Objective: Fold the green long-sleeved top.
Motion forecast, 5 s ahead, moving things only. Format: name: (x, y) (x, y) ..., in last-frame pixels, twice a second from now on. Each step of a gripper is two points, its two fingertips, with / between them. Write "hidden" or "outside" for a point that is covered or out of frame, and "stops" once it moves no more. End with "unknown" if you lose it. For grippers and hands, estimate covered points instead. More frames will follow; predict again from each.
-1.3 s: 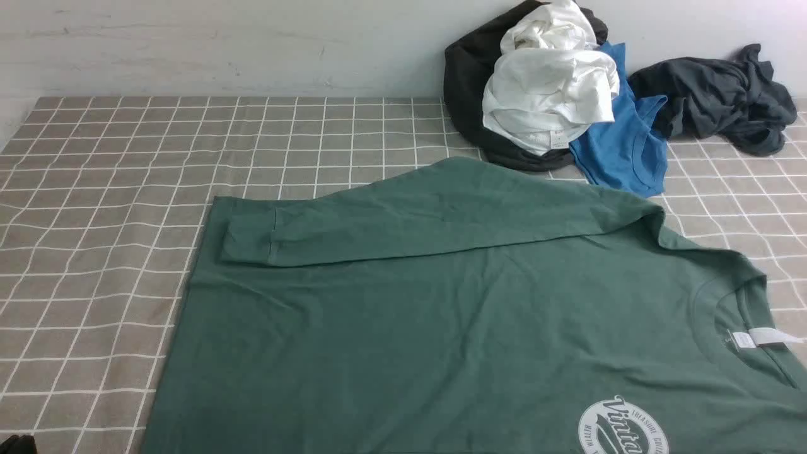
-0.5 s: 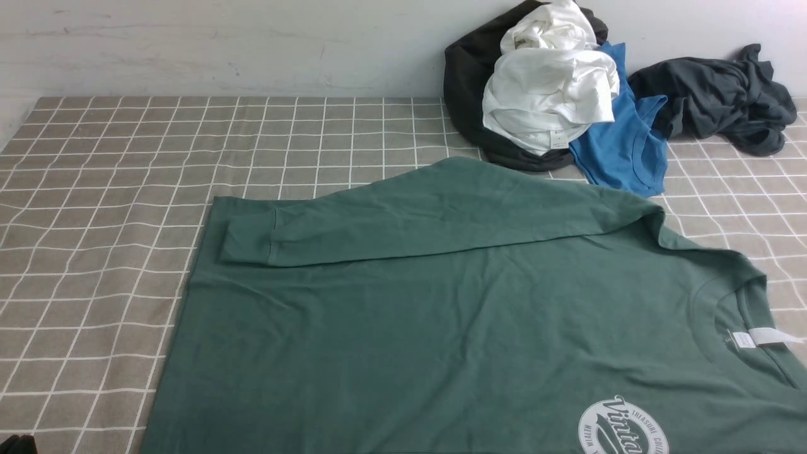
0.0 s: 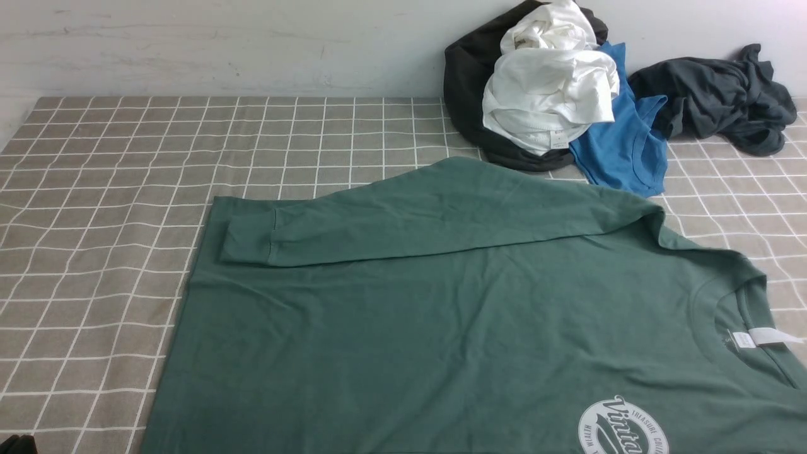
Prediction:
robot's left gripper: outside (89, 448)/(89, 447) (91, 419)/(91, 419) (35, 419)/(35, 419) outside outside (220, 431)/(221, 432) (221, 307)/(227, 312) (207, 212)/(258, 231) (233, 239)/(267, 247) (241, 240)/(243, 241)
robot's right gripper: outside outside outside outside (701, 437)/(701, 437) (721, 453)/(721, 453) (720, 453)/(720, 453) (722, 447)/(722, 447) (712, 334)/(712, 334) (677, 310)/(677, 310) (675, 307)/(675, 307)

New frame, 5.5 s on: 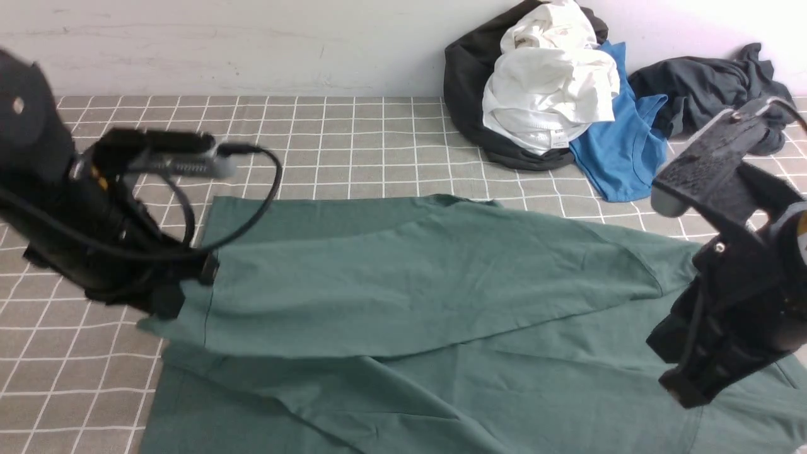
green long-sleeved top: (459, 340) (459, 343) (459, 343) (459, 343) (459, 343) (459, 343) (459, 343) (458, 342) (455, 336) (453, 303) (451, 266)
robot's left gripper: (169, 304)/(172, 304) (132, 433)/(171, 445) outside outside outside outside outside outside outside (187, 249)/(188, 251) (225, 167)/(226, 168)
robot's right gripper: (664, 347)/(664, 347) (653, 388)/(653, 388) (712, 391)/(712, 391) (714, 392)/(714, 392) (717, 389)/(717, 389) (669, 423)/(669, 422) outside outside (665, 453)/(665, 450) (643, 253)/(644, 251) (592, 202)/(592, 201)

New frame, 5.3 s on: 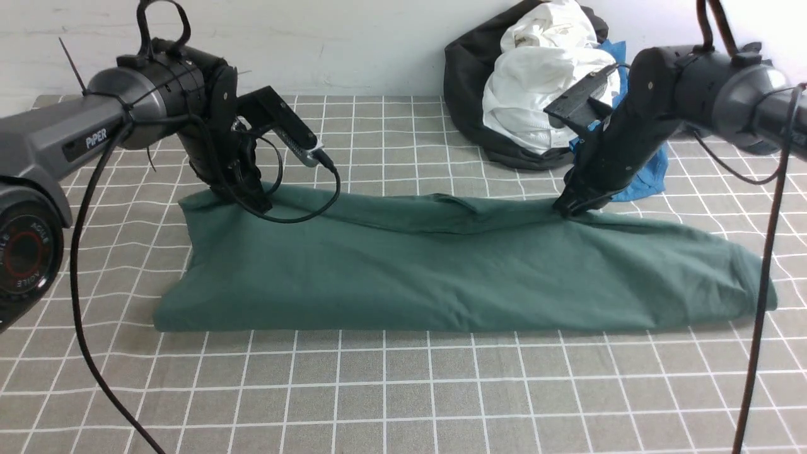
green long-sleeved top: (451, 266) (451, 267) (451, 267) (451, 261) (451, 261) (451, 261) (444, 259) (436, 257) (420, 257) (393, 265) (395, 266)
robot's left gripper: (233, 185)/(241, 194) (197, 159)/(232, 179) (237, 195)/(240, 196) (228, 170)/(228, 170) (189, 171)/(189, 171) (234, 206)/(234, 206) (235, 204)/(235, 204) (198, 189)/(198, 189) (44, 103)/(44, 103) outside outside
robot's right gripper: (570, 209)/(575, 205) (528, 200)/(553, 187) (463, 231)/(475, 225) (600, 142)/(616, 137) (739, 192)/(758, 191) (735, 275)/(789, 282) (717, 283)/(746, 284) (784, 132)/(790, 131) (368, 171)/(373, 169) (262, 220)/(277, 215) (287, 43)/(320, 37)

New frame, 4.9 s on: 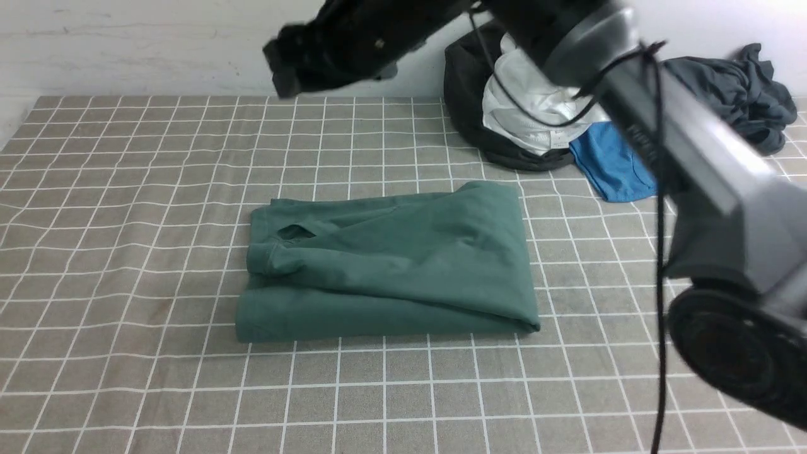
robot's left gripper: outside outside outside outside outside outside outside outside outside outside (10, 453)/(10, 453)
robot's right gripper: (276, 88)/(318, 79) (449, 100)/(449, 100) (660, 165)/(660, 165) (805, 290)/(805, 290) outside outside outside stops

